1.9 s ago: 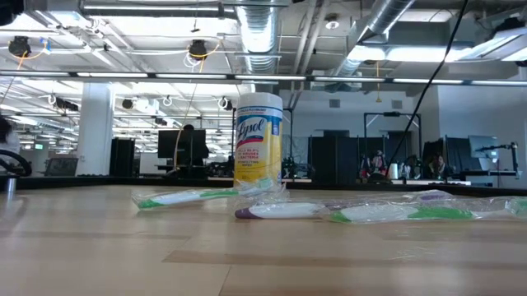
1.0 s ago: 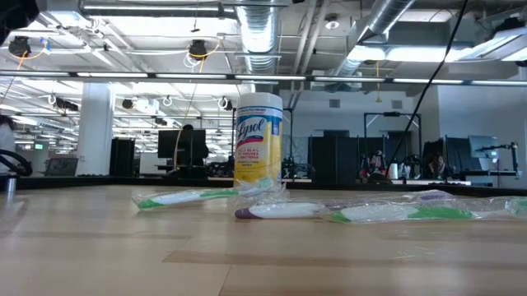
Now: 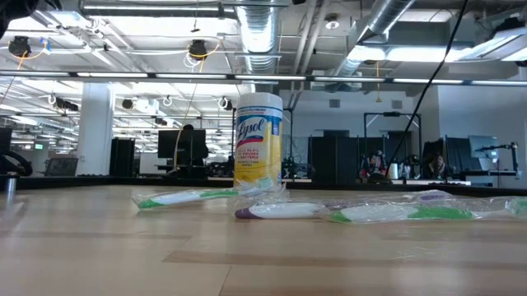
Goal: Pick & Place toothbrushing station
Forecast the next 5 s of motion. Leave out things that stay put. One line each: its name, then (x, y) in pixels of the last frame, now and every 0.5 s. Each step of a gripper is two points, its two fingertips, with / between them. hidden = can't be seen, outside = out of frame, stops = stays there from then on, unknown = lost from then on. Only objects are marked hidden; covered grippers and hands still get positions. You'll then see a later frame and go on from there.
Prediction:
robot's right gripper: outside outside outside outside outside outside outside (259, 29)/(261, 38) (407, 122)/(404, 126) outside outside

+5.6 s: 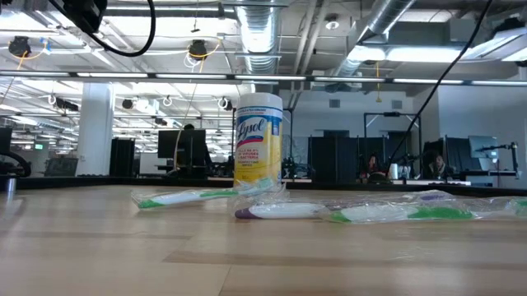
blue toothbrush in plastic wrapper: hidden hidden hidden hidden (504, 145) (439, 75) (331, 39) (288, 18) (283, 18) (276, 15) (275, 18)
robot's right gripper: outside outside outside outside outside (415, 74)/(415, 74) (288, 14)/(288, 14) outside outside outside outside

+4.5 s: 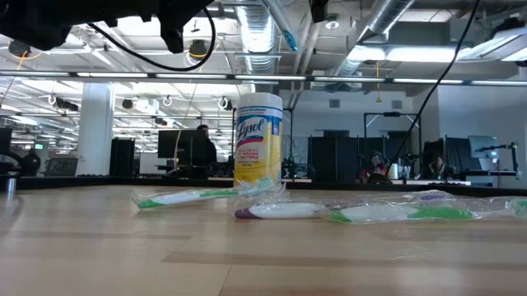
blue toothbrush in plastic wrapper: (276, 15) (275, 18) (276, 18) (275, 18) (259, 20) (200, 18) (119, 14) (38, 11) hidden hidden hidden

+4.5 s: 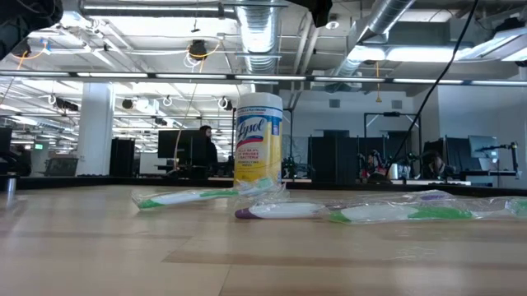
blue toothbrush in plastic wrapper: hidden hidden hidden hidden hidden hidden (3, 29) (14, 45) (14, 46) (12, 40) (14, 48)
robot's left gripper: outside outside outside outside outside outside outside (25, 72)/outside (15, 71)/outside (34, 36)/(6, 7) (82, 19)/outside
robot's right gripper: outside outside outside outside outside outside outside (275, 28)/(276, 44) (336, 95)/(334, 104) (417, 130)/(405, 137) (496, 150)/(475, 153)

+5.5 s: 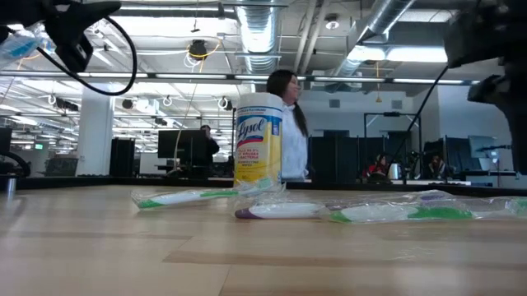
green toothbrush in plastic wrapper: (431, 212) (429, 212) (425, 212) (422, 212) (421, 212) (419, 211) (412, 197) (383, 118) (305, 24) (290, 1) (277, 0)
robot's left gripper: (118, 3)/outside outside (154, 3)/outside (154, 2)/outside (154, 3)/outside (153, 3)/outside outside outside outside (237, 10)/outside (283, 15)/outside
robot's right gripper: outside outside outside outside outside outside/(516, 218) outside (441, 111)/(441, 111) (353, 51)/(353, 51) (321, 22)/(321, 22) (319, 20)/(319, 20)

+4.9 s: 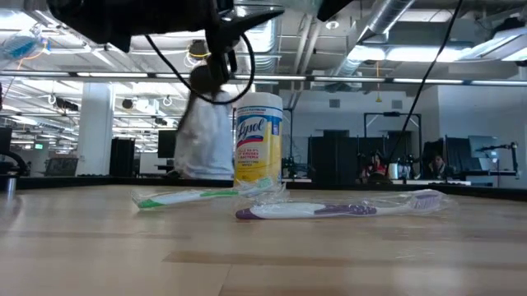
green toothbrush in plastic wrapper: (280, 0) (263, 1) hidden (247, 20) (233, 15) hidden hidden hidden hidden hidden hidden
robot's left gripper: (279, 9)/outside (286, 18)/outside (285, 15)/outside (285, 5)/(285, 3) outside outside outside outside outside outside outside
robot's right gripper: (319, 20)/(319, 20) (314, 21)/(314, 21) (296, 15)/(296, 15) (293, 13)/(293, 13) (302, 11)/(301, 10) (323, 16)/(319, 14) (322, 17)/(320, 15) (320, 17)/(318, 16) (317, 15)/(315, 15) stops

